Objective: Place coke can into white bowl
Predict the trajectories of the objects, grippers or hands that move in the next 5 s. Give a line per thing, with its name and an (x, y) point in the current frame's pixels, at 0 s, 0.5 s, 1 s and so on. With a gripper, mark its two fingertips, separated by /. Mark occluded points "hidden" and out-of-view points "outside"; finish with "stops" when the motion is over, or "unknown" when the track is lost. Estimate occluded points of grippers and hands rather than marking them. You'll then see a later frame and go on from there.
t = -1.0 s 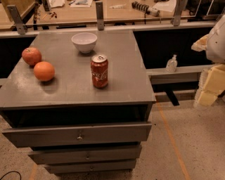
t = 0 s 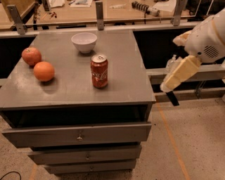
red Coca-Cola can: (100, 71) (100, 71) (100, 71) (100, 71) (100, 71) (100, 71) (99, 71) (98, 63) (99, 45) (97, 39) (94, 33)
robot gripper: (164, 89)/(174, 41) (142, 80)/(156, 41) (122, 79)/(136, 41) (119, 81)/(135, 44) (110, 85)/(126, 49) (99, 84)/(112, 55) (93, 80)/(103, 60) (92, 70)/(99, 54) (92, 51)/(101, 37) (90, 45)/(98, 32) (88, 39)/(95, 27)

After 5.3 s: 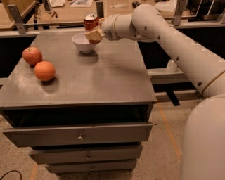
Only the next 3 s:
red Coca-Cola can: (92, 28) (89, 28) (84, 26) (83, 28) (82, 29) (83, 31) (84, 36)
robot gripper: (86, 35)/(94, 24) (81, 34)/(90, 23) (77, 30)/(85, 21) (75, 31)/(84, 23) (74, 32)/(83, 24) (73, 33)/(83, 24) (71, 33)/(82, 24)

